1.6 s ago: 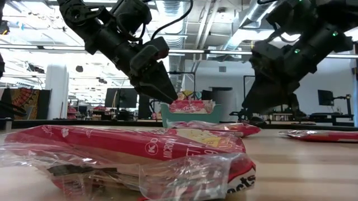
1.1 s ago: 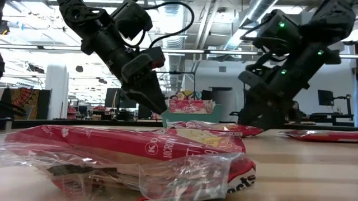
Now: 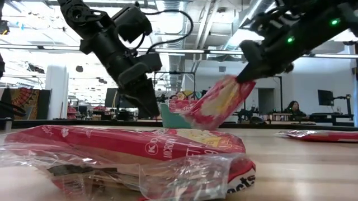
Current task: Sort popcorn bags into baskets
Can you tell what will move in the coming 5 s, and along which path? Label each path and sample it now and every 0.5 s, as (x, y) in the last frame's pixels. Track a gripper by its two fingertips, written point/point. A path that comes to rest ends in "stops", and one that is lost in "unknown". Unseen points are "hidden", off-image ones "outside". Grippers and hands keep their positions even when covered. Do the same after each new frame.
red popcorn bag: (219, 103) (227, 77) (236, 51) (234, 39) (220, 60) (203, 64) (190, 81) (193, 91) (194, 101) (193, 108) (193, 111)
robot's left gripper: (157, 116)/(159, 115) (187, 80)/(189, 75) (209, 62)/(214, 53) (221, 56)/(222, 52) (202, 71)/(202, 71) (185, 70)/(185, 70) (175, 83)/(175, 83) (178, 88)/(178, 88) (178, 99)/(177, 99) (180, 98)/(179, 99) (177, 96)/(175, 97)
robot's right gripper: (237, 81)/(237, 81) (254, 40)/(254, 40) (253, 20)/(253, 20) (247, 13)/(247, 13) (245, 17)/(249, 17) (242, 40)/(249, 39) (236, 52)/(242, 52) (232, 62)/(238, 61) (232, 64)/(238, 64) (233, 65)/(238, 64) (236, 70)/(242, 70)

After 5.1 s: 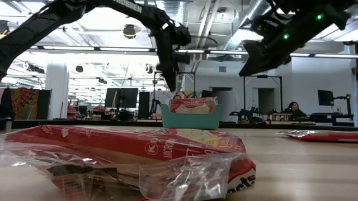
red popcorn bag: (132, 163) (132, 163) (132, 163) (132, 163) (131, 163) (128, 163) (124, 163) (139, 156) (166, 144) (182, 137) (181, 136)
robot's left gripper: (175, 91)/(174, 92) (174, 77)/(173, 72) (165, 69)/(163, 66) (144, 77)/(139, 71) (146, 69)/(143, 55) (157, 136)/(137, 133) (175, 123)/(153, 111) (168, 166)/(156, 159) (157, 152)/(157, 152) (173, 120)/(173, 120) (138, 91)/(138, 91)
robot's right gripper: (239, 74)/(244, 74) (237, 87)/(238, 87) (247, 80)/(249, 84) (248, 73)/(251, 81) (250, 69)/(252, 77) (253, 76)/(255, 84) (251, 84)/(254, 90) (252, 88)/(254, 94) (246, 81)/(247, 86) (226, 68)/(230, 81) (200, 96)/(200, 103)

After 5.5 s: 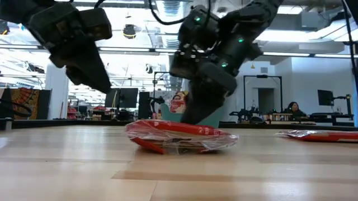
red popcorn bag: (180, 136) (182, 133) (185, 131) (187, 129) (190, 129) (190, 128) (180, 91) (186, 88) (193, 95) (192, 101) (192, 104)
robot's left gripper: (114, 91)/(112, 86) (114, 97)/(115, 92) (130, 91)/(134, 86) (147, 115)/(156, 109) (161, 146)/(172, 140) (163, 144)/(163, 144) (162, 82)/(162, 82) (176, 69)/(176, 69) (185, 82)/(185, 83) (183, 88)/(183, 88) (184, 95)/(184, 96)
robot's right gripper: (189, 137)/(186, 137) (200, 142)/(200, 142) (207, 110)/(210, 110) (203, 94)/(216, 94) (212, 99)/(224, 96) (220, 103)/(231, 99) (238, 96)/(248, 90) (244, 97)/(253, 91) (245, 98)/(254, 92) (241, 98)/(251, 93) (236, 97)/(246, 92)

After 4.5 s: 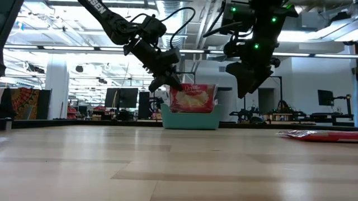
red popcorn bag: (192, 101) (192, 104) (192, 107) (192, 110) stops
robot's left gripper: (183, 88)/(183, 88) (184, 95)/(184, 96) (183, 92)/(182, 97) (167, 66)/(170, 69) (158, 83)/(161, 83) (162, 98)/(164, 98) (163, 103)/(165, 103) (163, 103)/(165, 103) (162, 104)/(164, 105) stops
robot's right gripper: (241, 98)/(251, 93) (236, 97)/(246, 92) (216, 91)/(226, 89) (196, 90)/(198, 91) (192, 104)/(192, 104) (191, 117)/(191, 117) (194, 120)/(194, 120) (191, 119)/(192, 119) (190, 119)/(191, 118) (189, 119)/(190, 117) (186, 114)/(188, 112)

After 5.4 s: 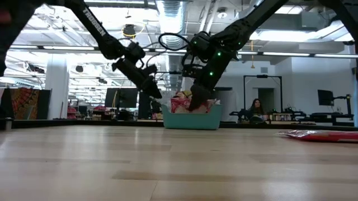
red popcorn bag: (323, 136) (323, 136) (323, 136) (323, 136) (323, 136) (324, 136) (324, 136) (319, 138) (313, 139) (309, 141) (309, 141)
robot's left gripper: (161, 97)/(162, 97) (157, 85)/(158, 84) (171, 74)/(170, 72) (198, 71)/(199, 67) (234, 75)/(239, 68) (277, 114)/(289, 111) (285, 135)/(297, 136) (273, 152)/(274, 152) (247, 146)/(247, 146) (280, 89)/(282, 88) (281, 115)/(277, 117)
robot's right gripper: (189, 110)/(191, 108) (200, 95)/(202, 93) (245, 87)/(247, 88) (318, 97)/(318, 99) outside outside outside outside outside outside outside

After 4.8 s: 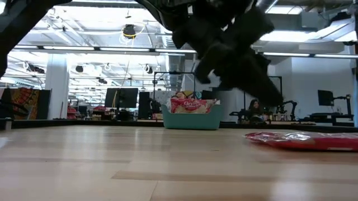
red popcorn bag: (309, 141) (309, 141) (309, 140) (309, 140) (310, 139) (313, 132) (289, 127) (269, 128) (280, 133) (286, 136) (285, 133)
robot's left gripper: (287, 99)/(282, 102) (264, 130)/(261, 132) (266, 136)/(261, 135) (271, 99)/(271, 100) (266, 125)/(270, 123) (266, 154)/(268, 156) (241, 136)/(241, 136) (220, 140)/(220, 140) (229, 113)/(237, 113) (244, 132)/(256, 129) (254, 142)/(256, 142)
robot's right gripper: outside outside (328, 136)/(329, 134) (292, 78)/(293, 79) (319, 66)/(321, 70) (323, 69)/(325, 74) (320, 69)/(323, 74) (321, 93)/(333, 107) (322, 90)/(334, 105) (332, 73)/(341, 95) (332, 72)/(341, 94)

